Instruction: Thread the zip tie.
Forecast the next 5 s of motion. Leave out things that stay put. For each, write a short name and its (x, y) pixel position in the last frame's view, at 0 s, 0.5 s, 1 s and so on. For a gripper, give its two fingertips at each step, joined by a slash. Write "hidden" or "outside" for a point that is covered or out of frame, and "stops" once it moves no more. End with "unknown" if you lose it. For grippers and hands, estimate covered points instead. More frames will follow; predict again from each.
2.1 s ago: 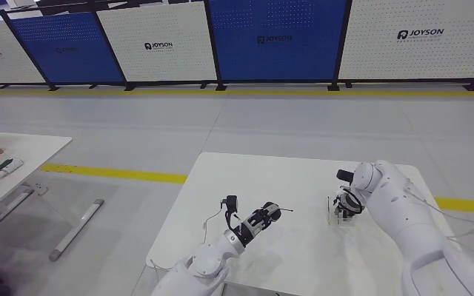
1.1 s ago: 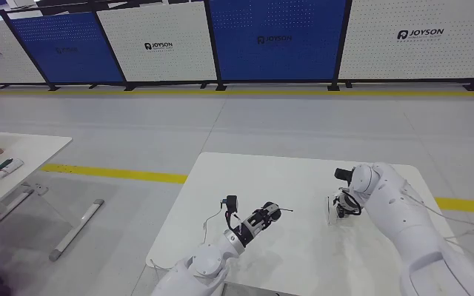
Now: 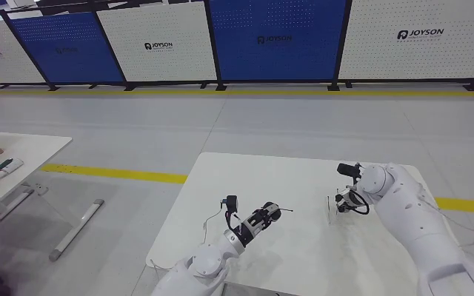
black zip tie: (337, 202) (339, 199) (343, 199) (341, 200) (337, 198) (337, 198) (338, 197) (339, 196) (340, 195) (335, 196) (325, 197)
robot's right gripper: (336, 206)/(336, 206) (336, 203)/(336, 203) (342, 203)/(342, 203) (338, 198)/(339, 198) (333, 200)/(334, 200) (333, 200)/(334, 200) (333, 200)/(334, 200) (334, 194)/(334, 194) (335, 196)/(335, 196) (335, 196)/(335, 196) (318, 198)/(318, 198)

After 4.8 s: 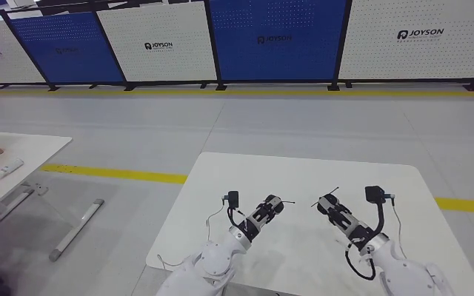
black zip tie: (325, 197) (324, 197) (315, 195) (313, 194) (312, 194) (311, 194) (310, 194) stops
robot's right gripper: (318, 198)/(318, 198) (317, 198)/(318, 198) (309, 195)/(309, 195) (306, 195)/(306, 196) (307, 195)/(307, 195) (306, 193)/(306, 193) (306, 193)/(306, 193) (303, 194)/(303, 194) stops

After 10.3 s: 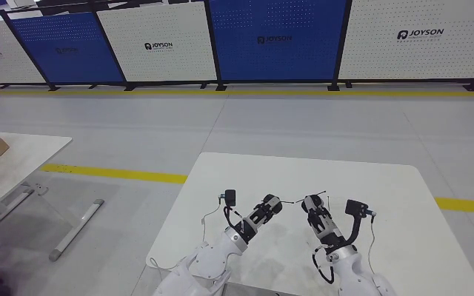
robot's right gripper: (305, 196)/(305, 196) (303, 196)/(303, 196) (299, 197)/(299, 197) (303, 196)/(304, 196) (303, 196)/(303, 196) (301, 197)/(301, 197) (297, 198)/(297, 198) (297, 197)/(301, 199) (294, 198)/(305, 201) (303, 199)/(303, 199) (302, 200)/(302, 200)

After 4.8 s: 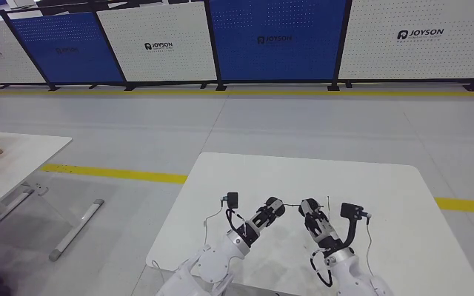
robot's left gripper: (281, 199)/(282, 198) (280, 201)/(284, 197) (281, 206)/(290, 201) (289, 203)/(289, 203) (290, 205)/(290, 205) (289, 204)/(289, 204) (287, 202)/(287, 202) (287, 202)/(287, 202) (288, 203)/(288, 203) (288, 205)/(289, 205) (282, 205)/(290, 202)
robot's right gripper: (301, 200)/(301, 200) (304, 200)/(304, 200) (304, 201)/(304, 201) (302, 202)/(302, 202) (301, 202)/(301, 202) (298, 203)/(302, 203) (298, 206)/(321, 209) (301, 200)/(312, 202) (302, 200)/(303, 200) (303, 201)/(303, 201) (307, 200)/(308, 200)

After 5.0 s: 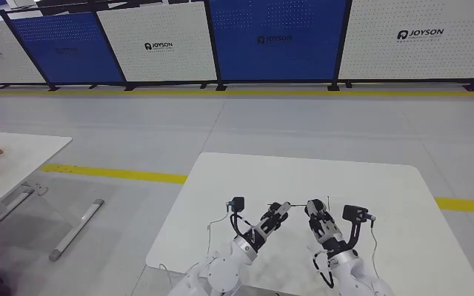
robot's right gripper: (307, 200)/(308, 200) (306, 201)/(307, 201) (298, 206)/(317, 207) (298, 213)/(328, 213) (298, 213)/(328, 213) (298, 213)/(328, 213) (296, 215)/(331, 209) (298, 215)/(335, 205) (298, 216)/(335, 205) (294, 227)/(328, 208) (293, 224)/(327, 207)

